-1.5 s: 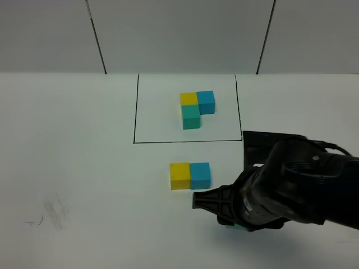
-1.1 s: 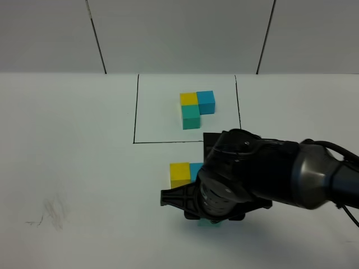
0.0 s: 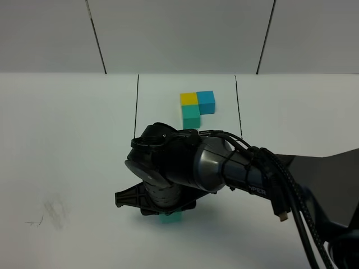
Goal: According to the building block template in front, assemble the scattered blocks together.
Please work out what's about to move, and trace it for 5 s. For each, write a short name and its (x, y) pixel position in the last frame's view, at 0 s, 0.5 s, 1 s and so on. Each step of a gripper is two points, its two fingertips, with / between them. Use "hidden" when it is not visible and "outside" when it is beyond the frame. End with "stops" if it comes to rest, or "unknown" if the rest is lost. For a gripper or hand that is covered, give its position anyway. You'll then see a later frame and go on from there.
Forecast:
green cube: (171, 209) (174, 200) (176, 193) (177, 196) stops
black robot gripper: (158, 209)/(183, 206) (161, 201)/(187, 199) (163, 195)/(188, 193) (165, 198)/(190, 196) (166, 196)/(192, 194) (167, 194)/(193, 192) (167, 194)/(192, 193) (167, 194)/(192, 193) (167, 194)/(192, 193) (164, 201)/(195, 197) (152, 205)/(207, 195)

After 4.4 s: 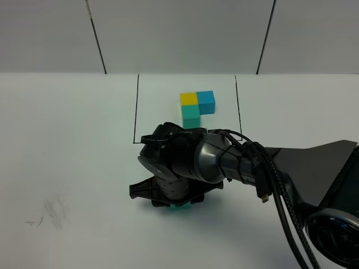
black robot gripper: (167, 200)/(193, 197) (153, 205)/(205, 197) (148, 199)/(213, 187) (167, 156)/(233, 132) outside outside outside outside outside outside outside

